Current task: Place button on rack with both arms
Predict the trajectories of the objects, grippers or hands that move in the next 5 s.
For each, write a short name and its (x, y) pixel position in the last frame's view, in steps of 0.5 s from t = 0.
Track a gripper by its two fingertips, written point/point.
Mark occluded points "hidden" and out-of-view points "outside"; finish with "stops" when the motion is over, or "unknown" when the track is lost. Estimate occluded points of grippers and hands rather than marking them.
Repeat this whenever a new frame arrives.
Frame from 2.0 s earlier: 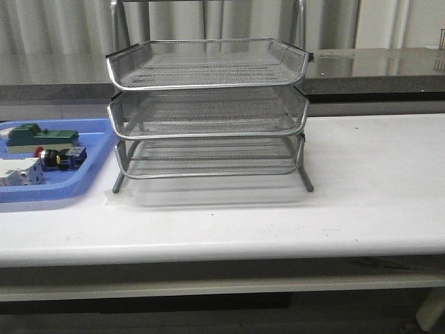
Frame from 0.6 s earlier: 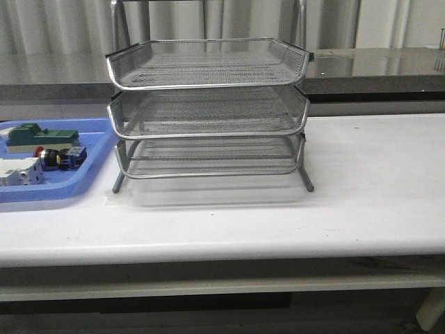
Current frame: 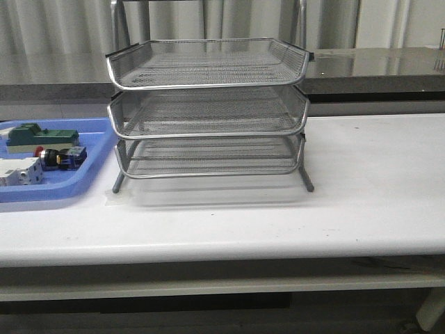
silver mesh tray: (209, 113) (209, 113) (209, 113) (209, 113) (208, 113) (208, 113) (207, 116) (207, 125) (207, 136) stops
robot's right gripper: outside outside (398, 57)/(429, 85) (331, 103)/(351, 129) (287, 108)/(303, 131) (279, 117)/(288, 130) (282, 134)/(286, 140) (299, 160)/(303, 166) (309, 168)/(314, 176) (305, 127)/(329, 162) (372, 101)/(408, 132)

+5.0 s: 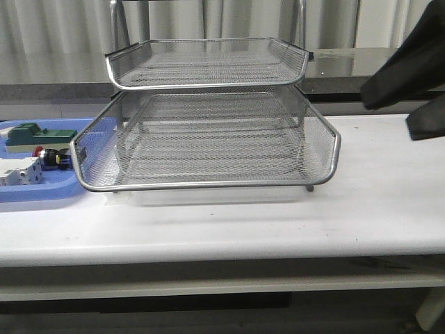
robot's left gripper: outside outside outside outside outside outside outside outside outside outside/(22, 40) (35, 87)/(52, 106)
robot's right gripper: (372, 101)/(408, 132) outside outside stops

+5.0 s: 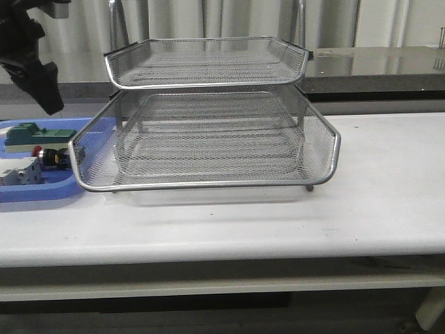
red-capped push button: (60, 158) (60, 158) (60, 158) (60, 158) (59, 156) (56, 144) (53, 121) (40, 78) (15, 33) (58, 19) (176, 70)
robot's left gripper: (35, 87)/(52, 106) (48, 122)/(60, 143) (55, 135)/(66, 157) (57, 145)/(68, 167) (61, 148)/(71, 167) (67, 141)/(72, 150) (61, 117)/(68, 124) (49, 79)/(60, 84) (16, 26)/(30, 29) (56, 11)/(69, 13) (195, 62)/(208, 67)

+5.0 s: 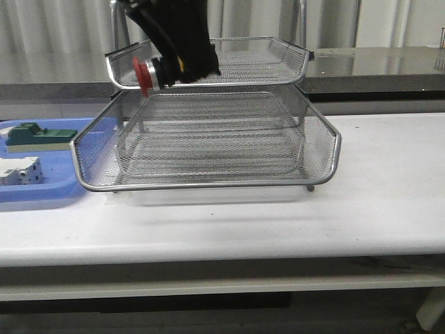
red-capped push button: (176, 70) (196, 132) (196, 145) stops
robot's left gripper: (195, 62)/(208, 67) (215, 126)/(227, 134) (211, 129)/(231, 142) (206, 106)/(231, 120) (117, 3)/(145, 6) outside outside outside outside stops

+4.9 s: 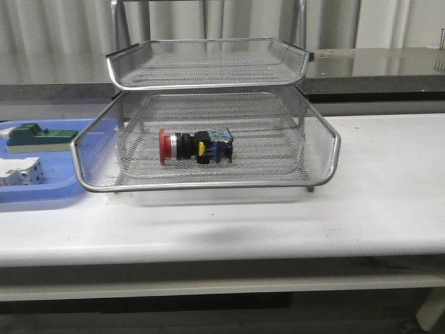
silver mesh tray: (205, 138) (205, 138) (205, 138) (205, 138) (205, 138) (206, 132) (208, 115) stops
red-capped push button: (196, 145) (196, 145) (196, 145) (196, 145) (196, 145) (196, 137) (200, 113) stops
robot's right gripper: outside outside outside (318, 212)/(318, 212) (227, 244)/(227, 244) (214, 215)/(214, 215) (234, 163)/(234, 163) (238, 156)/(238, 156) (324, 93)/(324, 93) outside outside

